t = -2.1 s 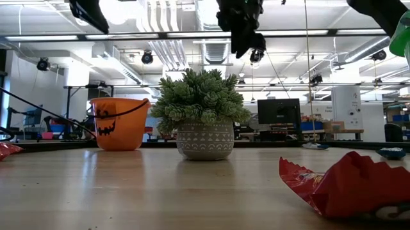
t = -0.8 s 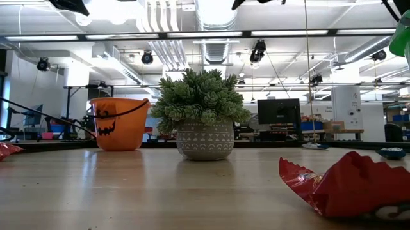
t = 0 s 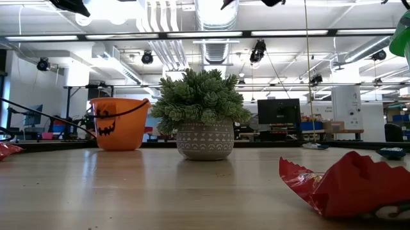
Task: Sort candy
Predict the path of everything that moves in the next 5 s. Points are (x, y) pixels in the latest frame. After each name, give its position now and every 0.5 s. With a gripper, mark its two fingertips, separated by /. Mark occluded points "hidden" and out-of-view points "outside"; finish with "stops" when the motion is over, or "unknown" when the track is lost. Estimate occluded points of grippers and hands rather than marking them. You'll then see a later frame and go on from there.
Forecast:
red Skittles packet: (360, 188) (360, 188) (360, 188) (360, 188) (360, 188) (360, 190) (353, 194) (311, 145) (261, 82) (221, 38) (203, 35)
robot's left gripper: (90, 15)/(83, 6) (90, 15)/(83, 6) (90, 15)/(83, 6) (93, 19)/(86, 10) (93, 19)/(87, 10) (93, 19)/(87, 10) (93, 19)/(87, 10) (93, 19)/(87, 10) (92, 25)/(88, 18) (93, 27)/(90, 20) (98, 34)/(96, 27)
robot's right gripper: outside/(226, 3) outside/(229, 22) (224, 40)/(270, 62) (230, 71)/(293, 103) (309, 103)/(376, 125) (328, 142)/(400, 160) outside outside (268, 101)/(270, 102) (226, 37)/(227, 38) (200, 42)/(201, 42)

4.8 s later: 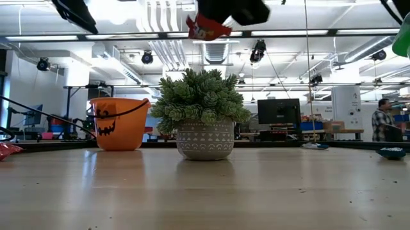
red Skittles packet: (208, 29) (196, 43) (177, 36) (165, 23) (164, 21) (162, 16) (161, 11) (161, 9) (161, 7) (160, 5) (158, 4)
robot's left gripper: (97, 32)/(95, 25) (103, 36)/(102, 28) (131, 14)/(131, 2) (148, 17)/(147, 4) (157, 22)/(156, 9) (163, 14)/outside (163, 10)/(160, 2) (161, 7)/(161, 5) (161, 6)/(160, 5) (159, 7)/(159, 7) (157, 2)/(157, 1)
robot's right gripper: (209, 35)/(209, 35) (196, 47)/(196, 48) (178, 38)/(178, 38) (165, 24)/(166, 24) (165, 21)/(165, 22) (162, 13)/(162, 13) (161, 11)/(161, 11) (160, 8)/(160, 9) (159, 3)/(159, 5) (160, 7)/(160, 9) (160, 2)/(161, 3)

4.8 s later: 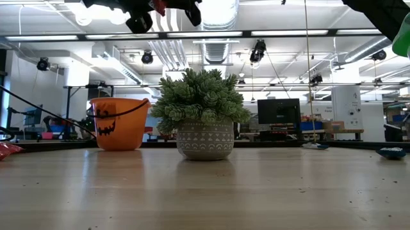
red Skittles packet: (159, 4) (157, 3) (156, 1) (151, 0) (145, 25) (126, 54) (119, 65) hidden hidden hidden hidden
robot's left gripper: (158, 4)/(157, 4) outside outside outside (149, 5)/(149, 4) (125, 52)/(125, 52) (119, 62)/(119, 62) (116, 64)/(116, 64) (116, 63)/(116, 62) (115, 63)/(115, 61) (112, 59)/(112, 58)
robot's right gripper: (160, 2)/(161, 4) outside/(161, 0) outside outside outside (189, 8)/(190, 9) (221, 21)/(222, 23) (236, 10)/(236, 11) (252, 25)/(252, 26) (266, 54)/(267, 54) (290, 82)/(291, 82)

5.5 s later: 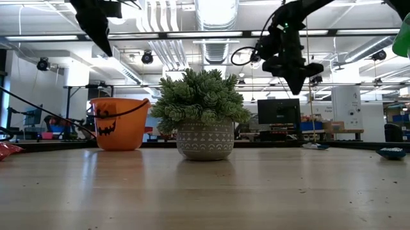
robot's left gripper: (111, 55)/(110, 54) (111, 55)/(110, 54) (107, 55)/(107, 56) (107, 55)/(107, 56) (107, 55)/(107, 56) (107, 55)/(107, 56) (107, 55)/(107, 56) (105, 56)/(105, 56) (102, 57)/(101, 57) stops
robot's right gripper: (297, 94)/(298, 95) (281, 91)/(283, 92) (285, 89)/(286, 90) (281, 90)/(282, 91) (275, 91)/(276, 92) (273, 93)/(275, 93) (268, 91)/(274, 94) (294, 114)/(303, 113) (308, 134)/(317, 131) (308, 136)/(318, 132) (310, 140)/(320, 137)

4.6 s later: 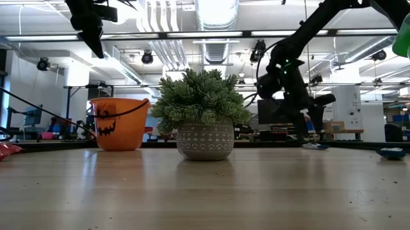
blue and white candy bar: (315, 146) (315, 146) (315, 146) (315, 146) (315, 146) (320, 146) (320, 128) (312, 98) (320, 66) (348, 39) (387, 12)
robot's right gripper: (310, 137)/(321, 134) (309, 141)/(319, 137) (311, 144)/(321, 141) (316, 148)/(326, 144) (316, 152)/(326, 149) (323, 150)/(324, 150) (327, 137)/(327, 137) (313, 96)/(313, 96) (320, 67)/(320, 67) (360, 19)/(360, 19) outside

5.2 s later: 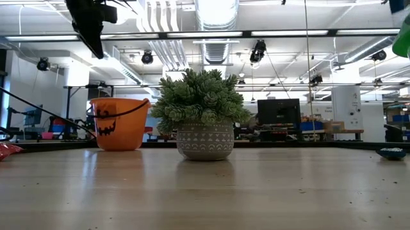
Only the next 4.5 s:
robot's left gripper: (101, 58)/(101, 56) (100, 58)/(101, 57) (92, 59)/(93, 58) (88, 60)/(90, 58) (87, 65)/(90, 63) (94, 65)/(97, 62) (98, 53)/(106, 46) (66, 53)/(79, 45) (40, 70)/(41, 57) (26, 90)/(24, 79)
robot's right gripper: outside outside outside outside outside outside outside (365, 48)/(377, 53) (347, 57)/(359, 61) (345, 52)/(357, 56)

